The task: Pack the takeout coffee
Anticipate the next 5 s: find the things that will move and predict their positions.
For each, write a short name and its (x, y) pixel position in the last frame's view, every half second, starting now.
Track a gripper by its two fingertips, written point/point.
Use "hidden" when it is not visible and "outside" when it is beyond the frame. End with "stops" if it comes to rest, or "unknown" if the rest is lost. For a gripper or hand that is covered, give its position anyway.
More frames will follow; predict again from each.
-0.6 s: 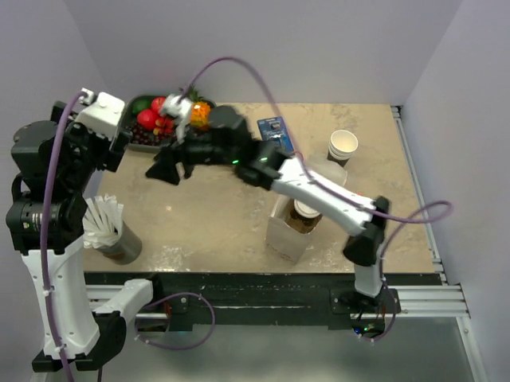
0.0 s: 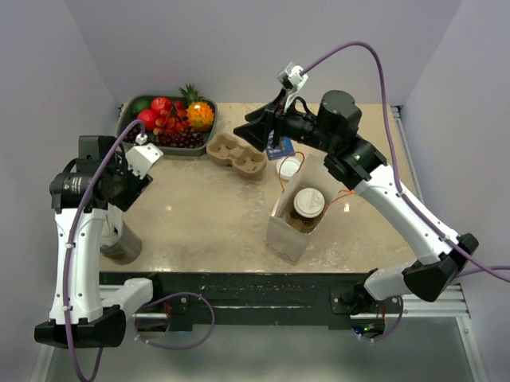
white wrapped straw: (116, 224) (116, 224) (116, 224) (116, 224) (116, 224) (116, 224) (116, 206) (170, 149) (257, 118) (294, 162) (300, 185)
robot's left gripper: (115, 186)/(130, 198) (115, 197)/(128, 205) (119, 210)/(129, 217) (119, 209)/(129, 215) (119, 205)/(125, 209) (124, 205)/(124, 205) (116, 167)/(116, 167) (150, 117)/(150, 117) (231, 79)/(231, 79) (299, 133)/(299, 133) (305, 171)/(305, 171)
robot's right gripper: (234, 130)/(244, 117) (237, 135)/(247, 123) (235, 136)/(245, 124) (232, 138)/(242, 126) (231, 136)/(241, 125) (230, 134)/(239, 123) (226, 123)/(236, 111) (251, 76)/(277, 65) (348, 85)/(381, 84) (359, 99)/(394, 98) (354, 105)/(387, 103)

